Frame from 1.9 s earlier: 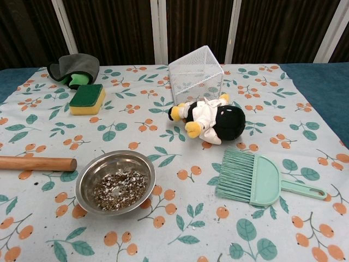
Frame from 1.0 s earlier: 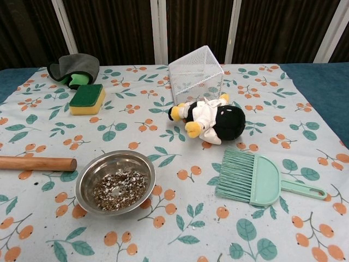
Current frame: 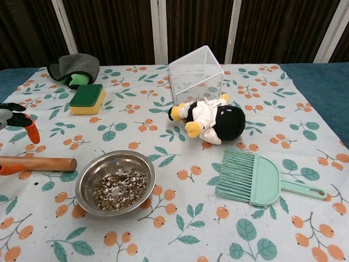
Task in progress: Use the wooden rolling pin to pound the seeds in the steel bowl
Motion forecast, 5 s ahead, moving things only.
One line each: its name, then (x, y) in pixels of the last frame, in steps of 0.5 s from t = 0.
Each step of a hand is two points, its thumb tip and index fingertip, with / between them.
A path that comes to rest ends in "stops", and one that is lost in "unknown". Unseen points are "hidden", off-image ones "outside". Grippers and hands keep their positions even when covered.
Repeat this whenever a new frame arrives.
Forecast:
wooden rolling pin: (23, 163) (23, 163) (23, 163) (22, 165) (26, 176) (16, 161) (6, 134) (19, 108) (23, 96) (35, 84) (61, 84)
robot hand with orange fingertips: (24, 167)/(37, 142) (43, 169)/(51, 150) (56, 173)/(61, 157) (58, 176)/(58, 162) (67, 170)/(62, 156) (57, 149)/(50, 133) (36, 101)/(26, 93) (33, 67)/(19, 64) (30, 46)/(15, 44) (42, 30)/(27, 28) (74, 36)/(60, 34)

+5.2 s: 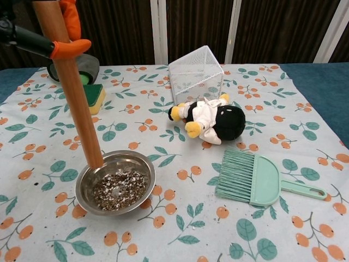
wooden rolling pin: (74, 87) (100, 104) (107, 119) (107, 130) (107, 129) (112, 117) (111, 117) (106, 126) (105, 128) (112, 115) (112, 124)
robot hand with orange fingertips: (90, 43)/(75, 41) (120, 64)/(107, 62) (130, 83)/(116, 78) (129, 96)/(116, 91) (129, 92)/(115, 90) (133, 80)/(120, 77) (134, 81)/(120, 77) (129, 93)/(116, 89) (127, 94)/(114, 91) (134, 81)/(120, 77) (133, 92)/(120, 89)

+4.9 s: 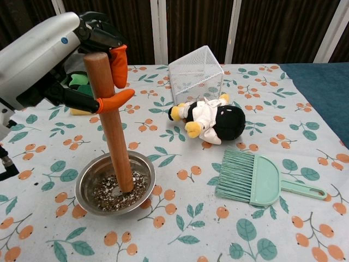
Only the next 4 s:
wooden rolling pin: (112, 123) (110, 128) (111, 106) (80, 66) (16, 65) hidden hidden (23, 137) (27, 145)
robot hand with orange fingertips: (134, 91)/(121, 88) (130, 97)/(118, 94) (131, 69)/(118, 67) (97, 21)/(82, 20) (23, 10)/(9, 7) outside outside (1, 100)/(17, 57) outside

